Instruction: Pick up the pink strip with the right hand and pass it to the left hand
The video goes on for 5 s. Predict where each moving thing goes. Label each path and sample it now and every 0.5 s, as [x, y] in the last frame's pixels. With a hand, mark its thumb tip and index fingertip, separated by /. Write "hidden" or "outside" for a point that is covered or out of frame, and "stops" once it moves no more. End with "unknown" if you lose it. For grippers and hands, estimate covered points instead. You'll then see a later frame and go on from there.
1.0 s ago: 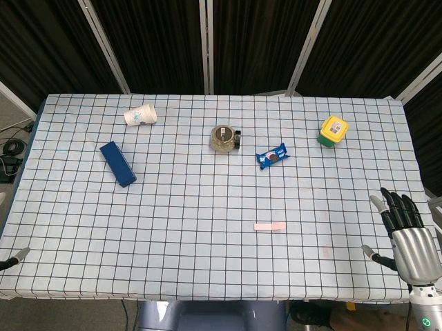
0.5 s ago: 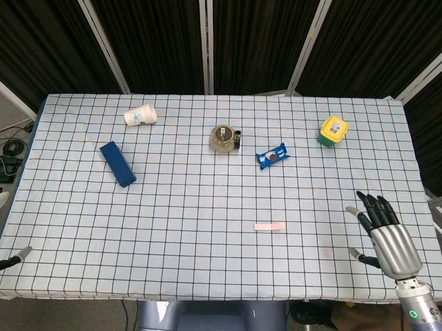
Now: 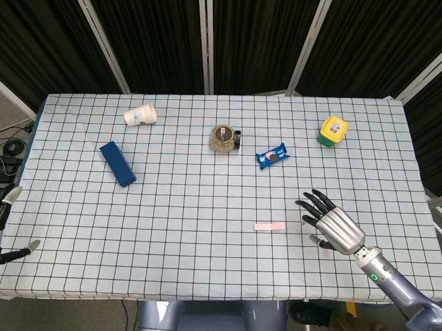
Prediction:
pink paper strip: [269, 226] [269, 226] [269, 226] [269, 226] [269, 226] [271, 228] [266, 222] [245, 213] [218, 207] [211, 210] [211, 210]
left robot hand: [39, 241]/[21, 188] [44, 239]/[29, 186] [46, 239]/[32, 187] [47, 239]/[33, 186] [46, 239]/[32, 186] [46, 239]/[32, 186] [59, 235]/[49, 184] [97, 226]/[95, 182] [148, 219]/[150, 198] [176, 223]/[175, 205] [198, 228]/[197, 212]
right robot hand: [310, 236]/[302, 223] [293, 231]/[285, 224] [287, 231]/[281, 226] [282, 230]/[277, 226] [283, 230]/[279, 226] [282, 229]/[279, 226] [270, 220]/[267, 219] [248, 212]/[245, 211] [219, 207]/[216, 205] [214, 208]/[211, 205] [213, 208]/[211, 205]

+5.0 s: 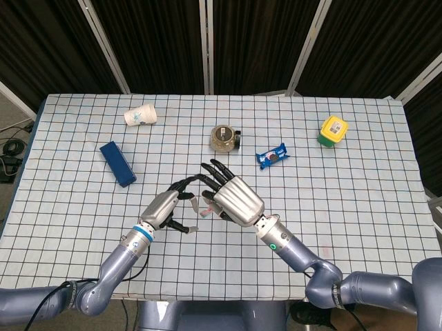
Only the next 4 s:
pink paper strip: [211, 210] [211, 210] [212, 210] [211, 210] [212, 210] [207, 208] [184, 205] [163, 204] [177, 210]
left robot hand: [198, 228]/[197, 212] [207, 227]/[205, 210] [208, 222]/[206, 210] [206, 215]/[205, 209] [205, 213]/[204, 209] [202, 210]/[200, 206] [181, 207]/[180, 203] [156, 206]/[155, 190] [147, 211]/[142, 163]
right robot hand: [213, 208]/[211, 205] [213, 208]/[210, 205] [214, 208]/[211, 206] [214, 209]/[212, 206] [216, 209]/[213, 206] [222, 205]/[219, 203] [250, 197]/[248, 194] [284, 202]/[279, 190] [295, 214]/[278, 171]

